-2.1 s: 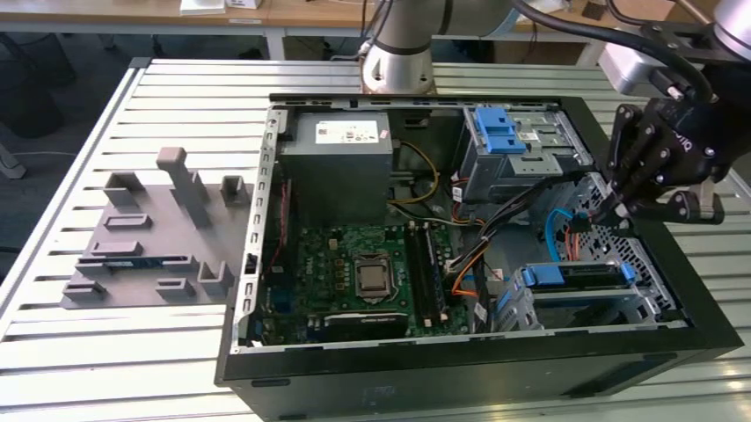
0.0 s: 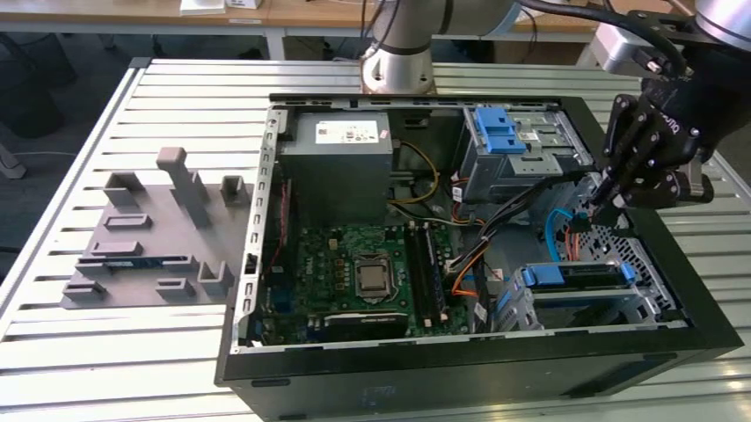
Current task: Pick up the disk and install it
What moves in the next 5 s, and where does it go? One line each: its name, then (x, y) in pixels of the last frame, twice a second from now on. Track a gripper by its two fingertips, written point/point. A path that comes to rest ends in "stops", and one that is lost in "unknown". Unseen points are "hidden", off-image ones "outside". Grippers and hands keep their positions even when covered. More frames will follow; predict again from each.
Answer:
gripper: (601, 204)/(605, 214) (602, 207)/(606, 217) (599, 205)/(603, 215) (598, 209)/(603, 219) (597, 210)/(601, 219) (597, 210)/(601, 219) (598, 214)/(600, 218) (599, 218)/(601, 223) (602, 223)/(604, 228) stops

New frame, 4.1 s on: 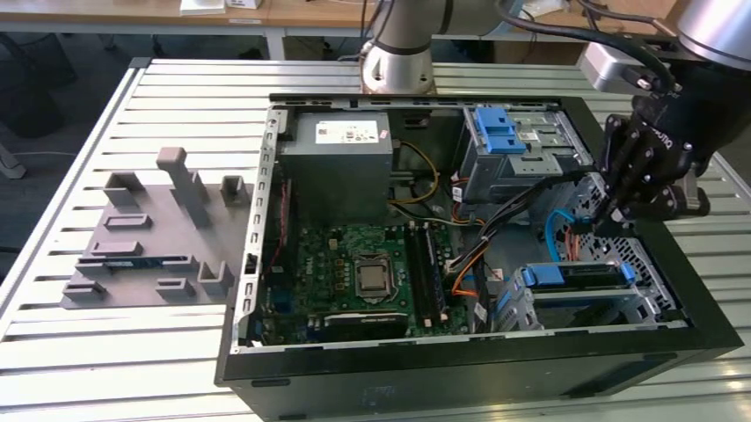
gripper: (602, 224)/(605, 229) (602, 224)/(605, 229) (605, 224)/(607, 229) (607, 225)/(609, 229) (608, 227)/(610, 231) (608, 231)/(610, 236) (606, 229)/(608, 234) (606, 231)/(608, 236) (608, 236)/(611, 241) (608, 240)/(611, 245) (605, 242)/(608, 247)

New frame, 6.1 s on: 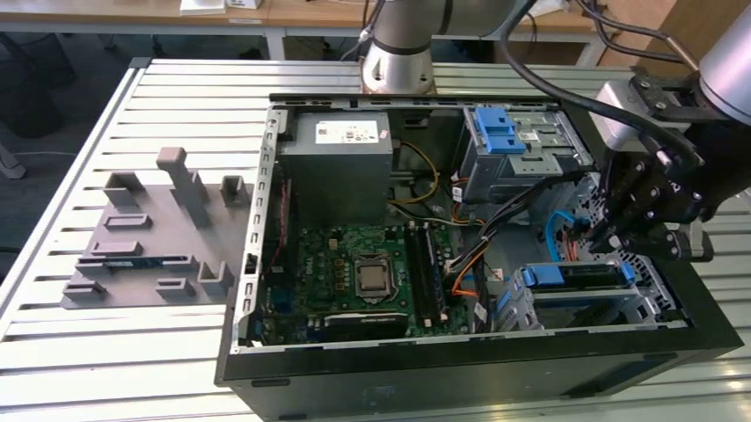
gripper: (598, 242)/(600, 247) (599, 248)/(601, 253) (600, 252)/(602, 258) (599, 254)/(602, 260) (598, 256)/(601, 261) stops

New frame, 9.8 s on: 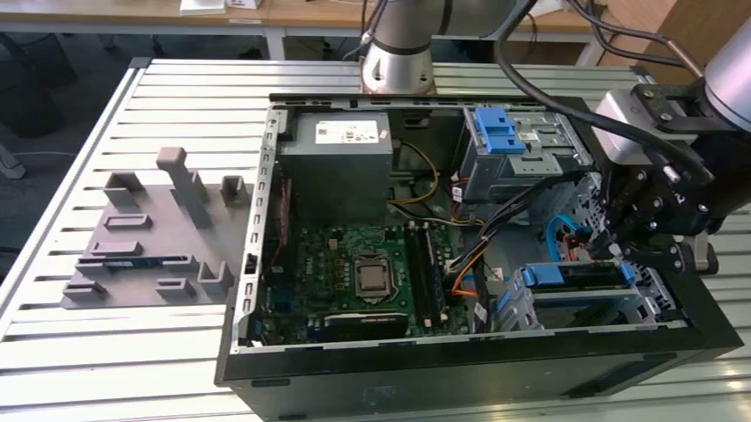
gripper: (600, 253)/(601, 253) (593, 252)/(593, 252) (594, 249)/(594, 249) (596, 243)/(597, 244) (594, 241)/(594, 242) (594, 236)/(594, 236) (592, 231)/(592, 232) (589, 227)/(589, 228) (586, 223)/(586, 225) (581, 220)/(587, 233) (575, 224)/(582, 241)

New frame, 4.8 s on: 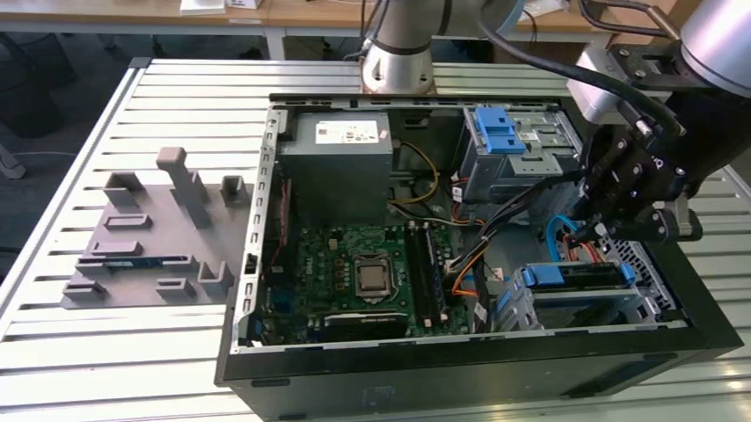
gripper: (580, 221)/(586, 234) (574, 232)/(578, 241) (575, 234)/(578, 240) (575, 234)/(578, 240) (575, 234)/(578, 240) (574, 231)/(579, 244) (572, 227)/(581, 247) (572, 223)/(583, 250) (570, 214)/(588, 256) stops

